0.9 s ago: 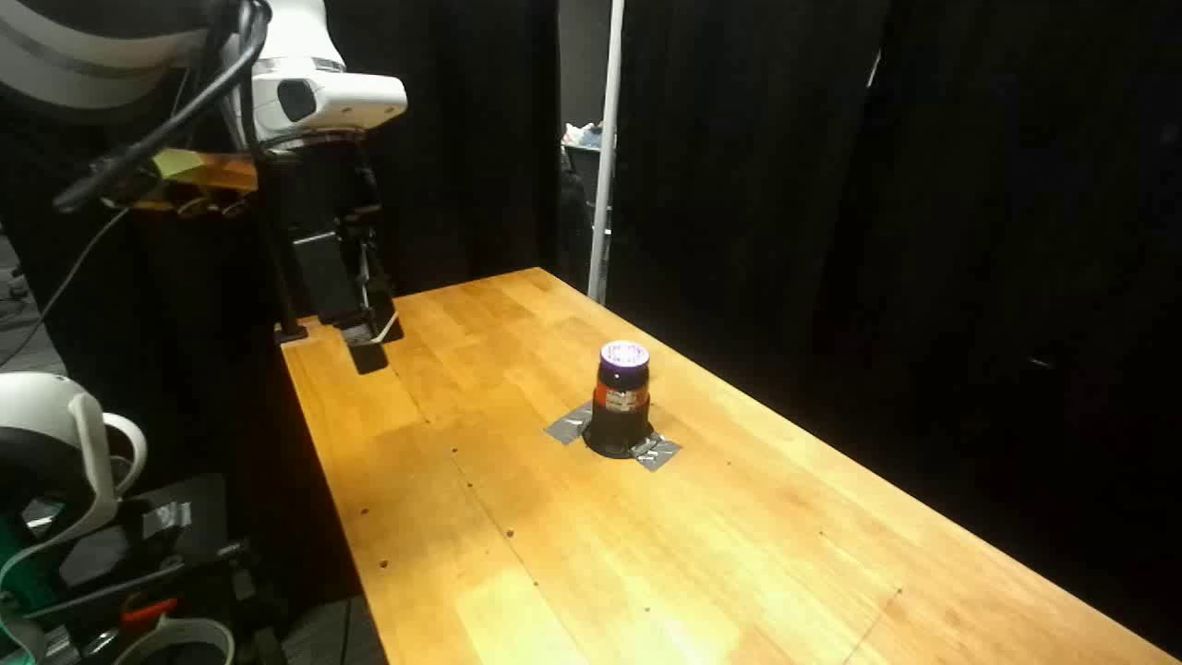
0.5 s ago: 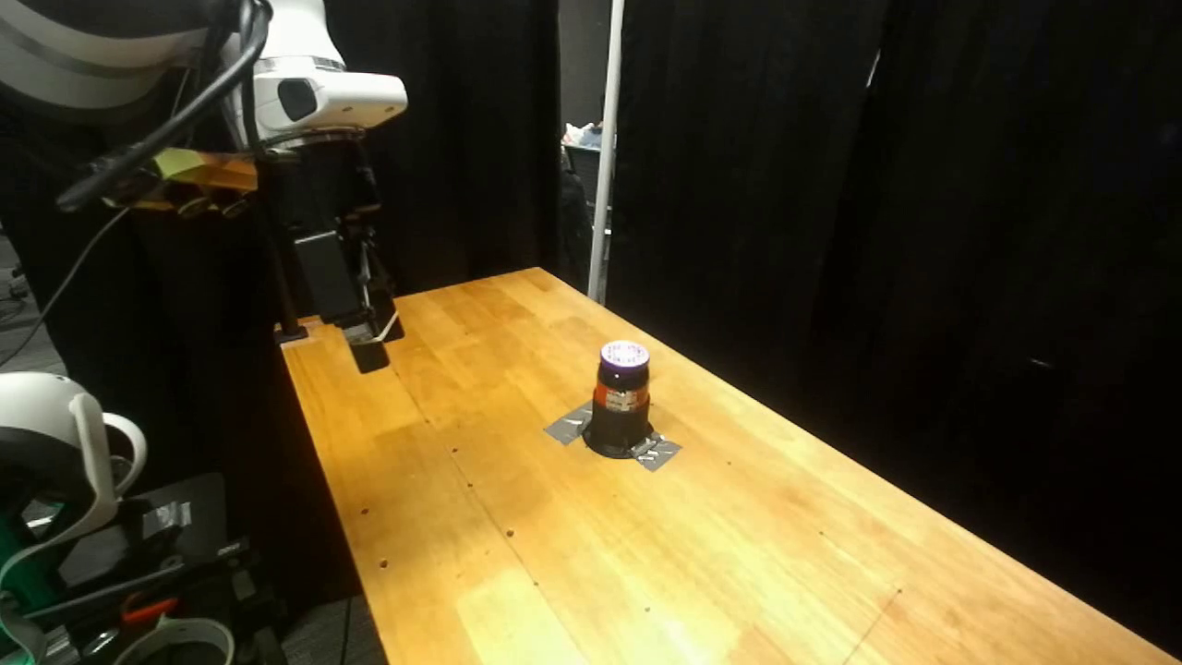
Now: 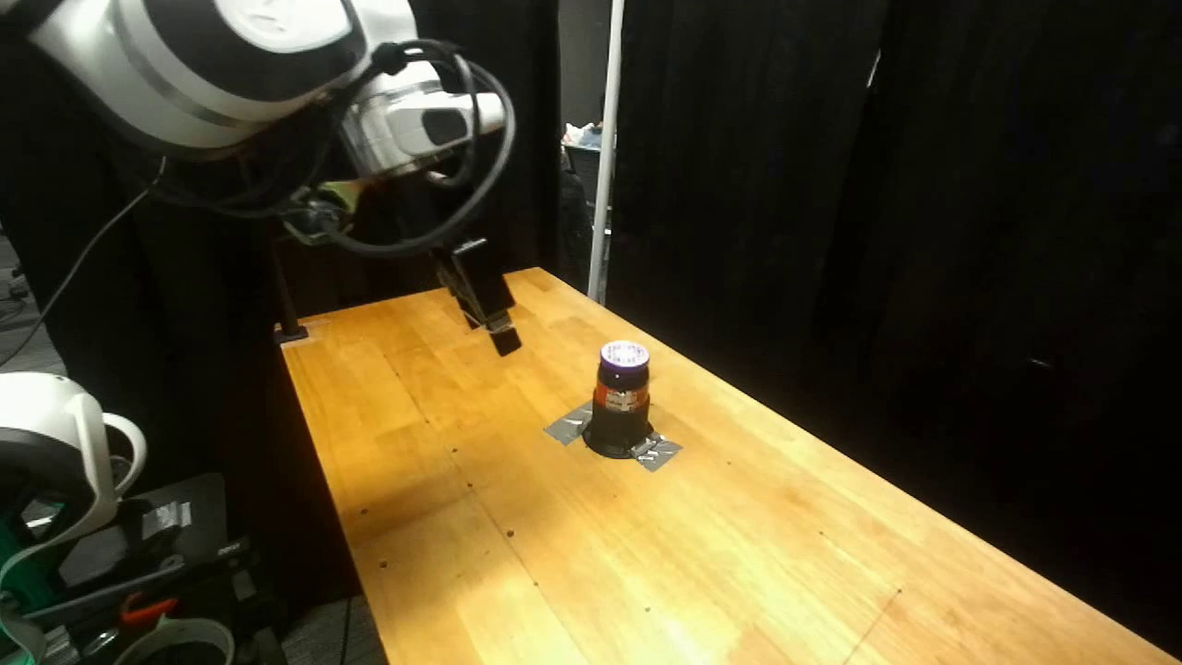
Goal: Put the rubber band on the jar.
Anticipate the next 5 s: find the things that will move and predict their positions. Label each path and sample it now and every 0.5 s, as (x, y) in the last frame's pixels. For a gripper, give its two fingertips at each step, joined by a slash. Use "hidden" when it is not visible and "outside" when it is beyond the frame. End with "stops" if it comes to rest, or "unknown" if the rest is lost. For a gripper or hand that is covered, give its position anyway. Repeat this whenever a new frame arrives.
thin tan rubber band: (493, 323) (573, 320) (618, 324) (648, 335) (642, 348) (629, 360) (618, 359) (599, 366) (602, 374) (611, 380) (614, 377)
gripper: (508, 348)/(480, 324) (600, 345)/(553, 317) (645, 350)/(599, 323) (674, 360)/(627, 333) (671, 384)/(625, 354) (650, 387)/(604, 357) (639, 387)/(592, 359) (607, 393)/(560, 365) (590, 395)/(565, 383) (570, 407)/(564, 404) (580, 379)/(573, 376)

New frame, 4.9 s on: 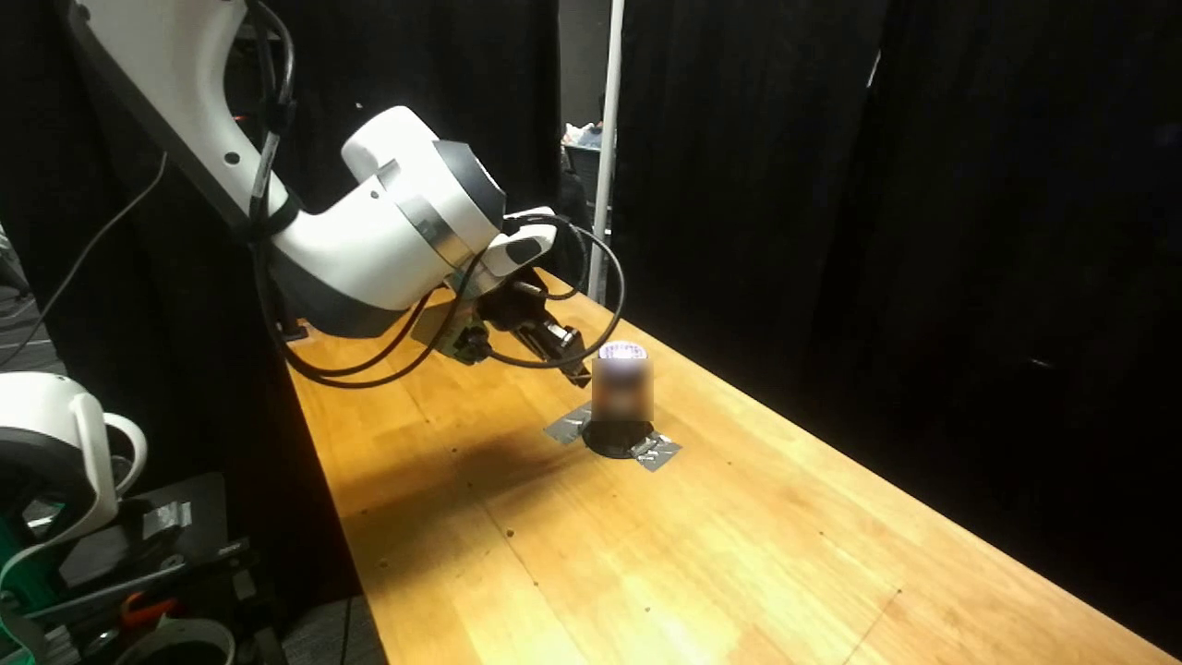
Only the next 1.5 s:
gripper: (584, 380)/(577, 378) (562, 346)/(557, 343) (518, 351)/(514, 349) (517, 404)/(509, 400)

